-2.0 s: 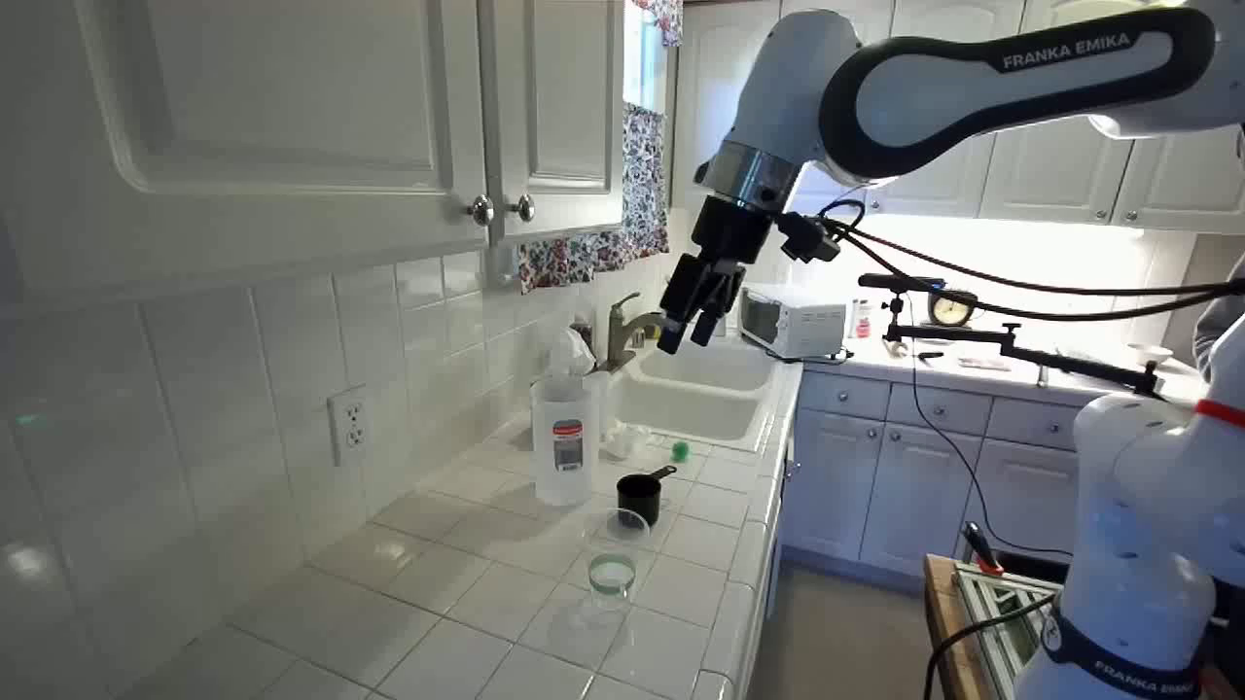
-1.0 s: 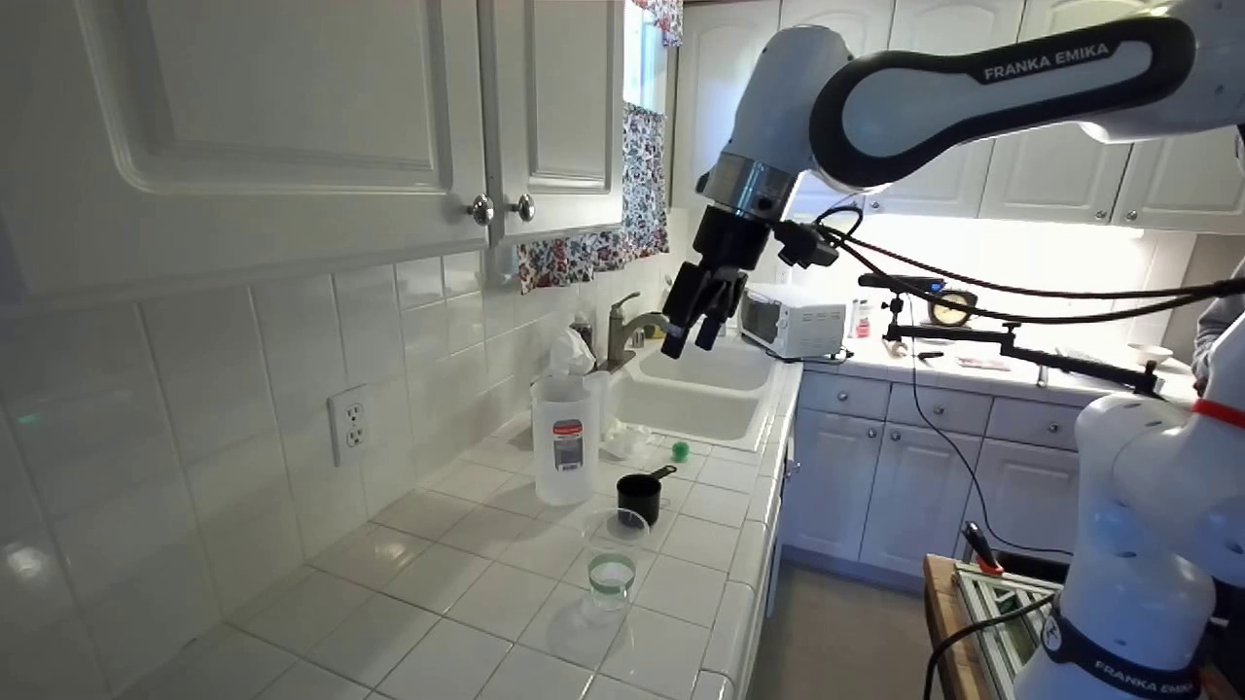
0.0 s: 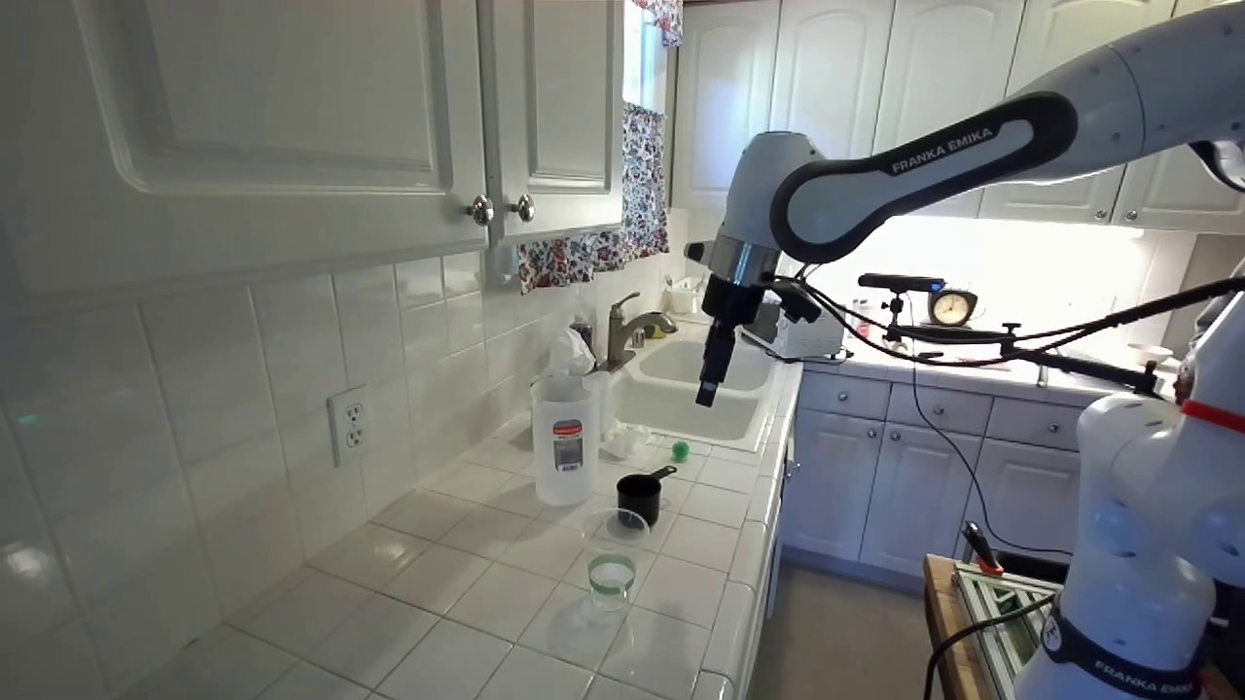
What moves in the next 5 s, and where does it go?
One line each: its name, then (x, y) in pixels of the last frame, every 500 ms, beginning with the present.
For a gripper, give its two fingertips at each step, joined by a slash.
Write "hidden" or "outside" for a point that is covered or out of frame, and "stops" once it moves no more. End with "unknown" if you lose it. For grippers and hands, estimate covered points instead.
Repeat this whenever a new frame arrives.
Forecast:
gripper: (705, 380)/(703, 403) (710, 383)/(708, 406) (718, 402)/(712, 425) (702, 408)/(698, 433) (689, 412)/(679, 437) (676, 422)/(662, 443) (660, 418)/(644, 439) (657, 421)/(638, 440) (661, 435)/(634, 451) (675, 438)/(644, 452) (680, 435)/(656, 452)

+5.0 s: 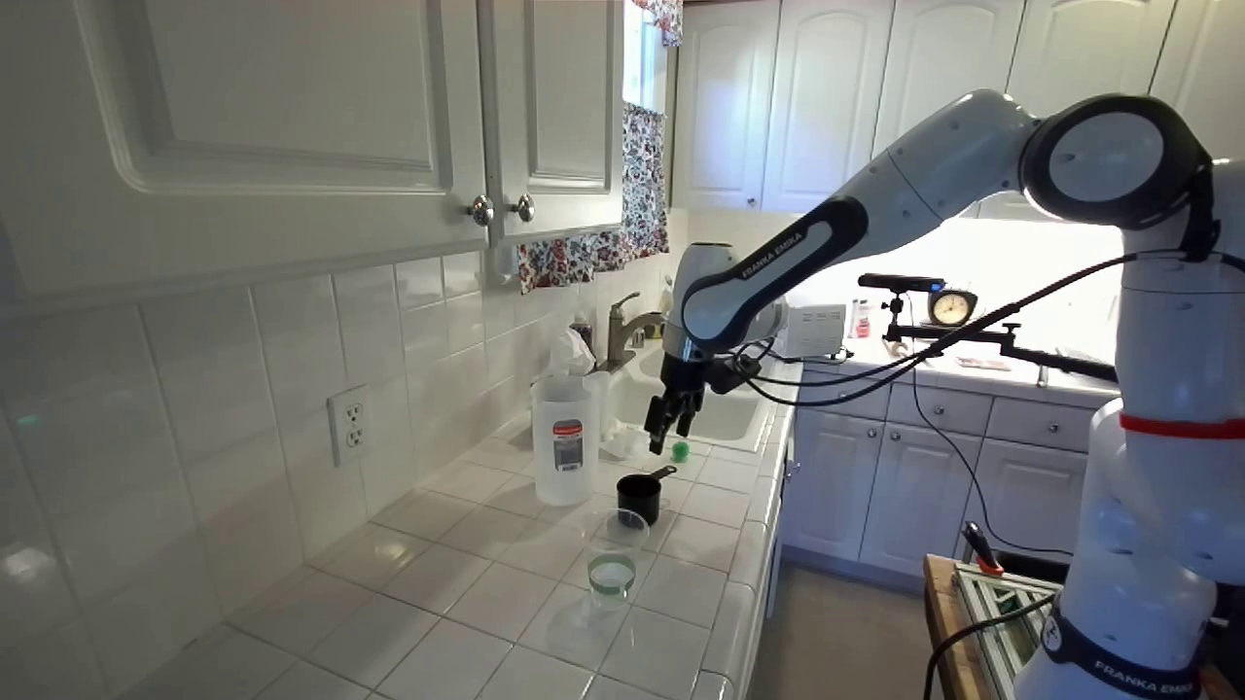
gripper: (680, 435)/(656, 452) (679, 439)/(666, 461) (677, 436)/(658, 456) (685, 438)/(653, 452) (692, 442)/(652, 448) (694, 446)/(651, 448) (694, 446)/(650, 447) (695, 453)/(649, 449) (693, 460)/(646, 454) (692, 469)/(645, 460) (694, 476)/(648, 465)

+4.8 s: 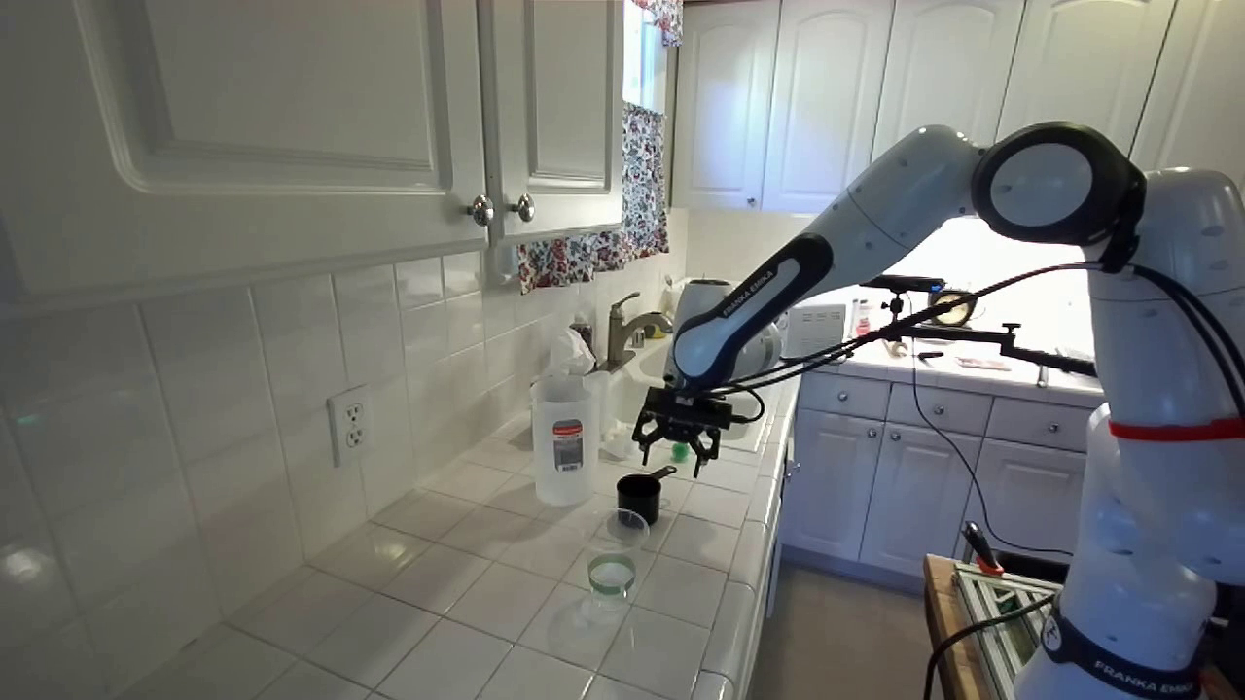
black measuring cup: (640, 496) (640, 496) (640, 496) (640, 496) (645, 497) (653, 499) (646, 494) (634, 482) (635, 471) (636, 461) (630, 462)
gripper: (693, 474)/(647, 463) (693, 477)/(647, 466) (687, 475)/(642, 463) (677, 477)/(646, 469) (669, 478)/(653, 474) (666, 477)/(655, 475) (659, 473)/(648, 470) (645, 460)/(634, 457) (642, 448)/(631, 445) (643, 435)/(632, 433) (636, 433)/(623, 432)

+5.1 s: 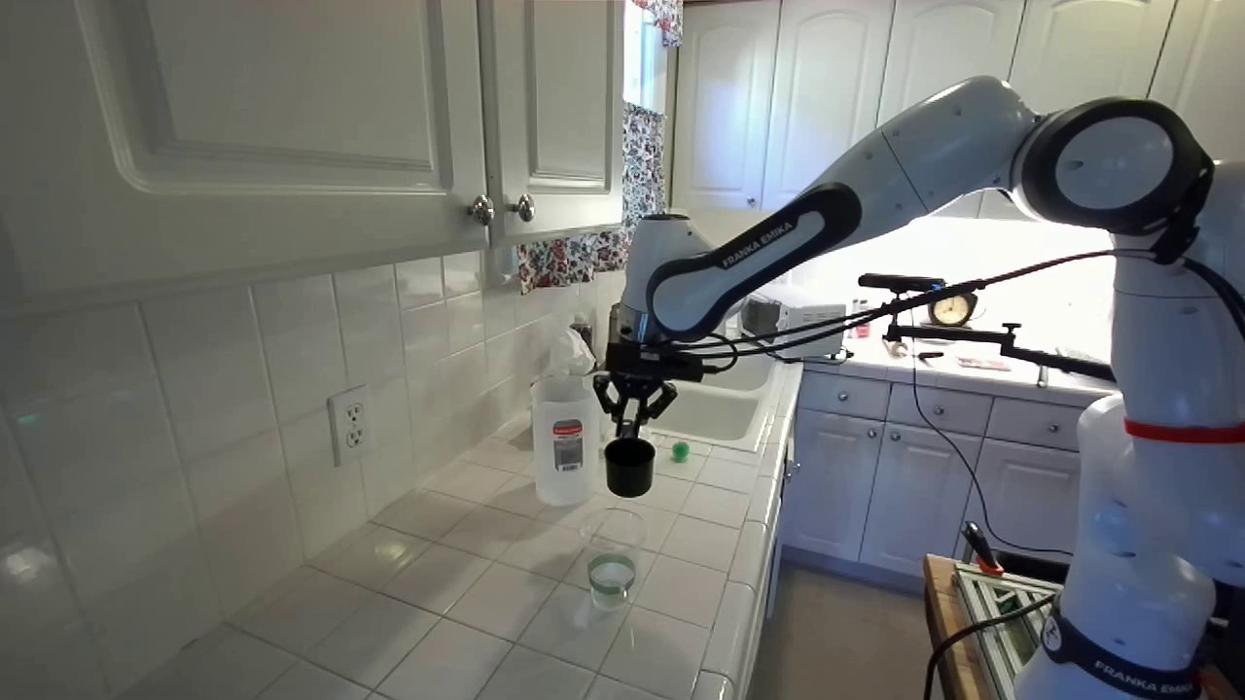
gripper: (632, 435)/(619, 434) (621, 439)/(607, 438) (620, 442)/(607, 441) (620, 442)/(607, 441) (623, 436)/(610, 436) (616, 433)/(603, 434) (610, 432)/(596, 433) (609, 429)/(595, 431) (609, 423)/(596, 426) stops

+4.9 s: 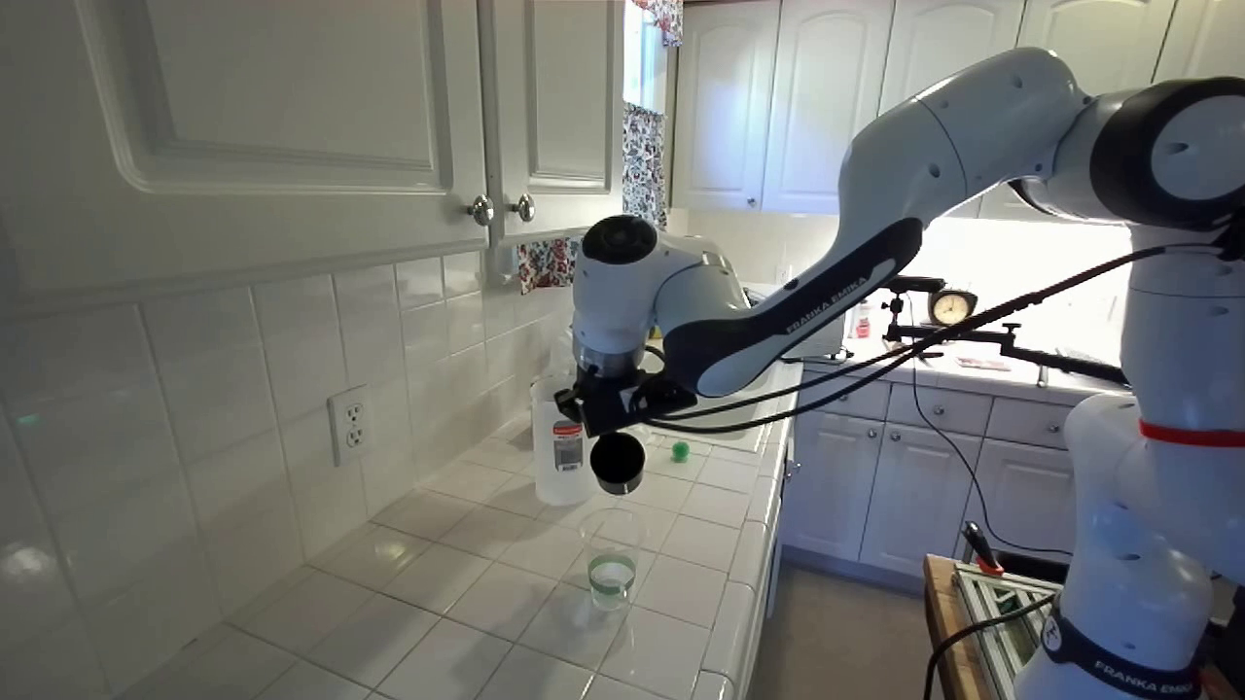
gripper: (604, 419)/(591, 423) (601, 416)/(588, 421) (597, 414)/(584, 419) (591, 416)/(578, 421) (585, 417)/(572, 422) (580, 411)/(566, 416) (579, 410)/(565, 415) (576, 413)/(562, 418) (577, 417)/(563, 422) (588, 411)/(574, 415) (595, 410)/(581, 414)

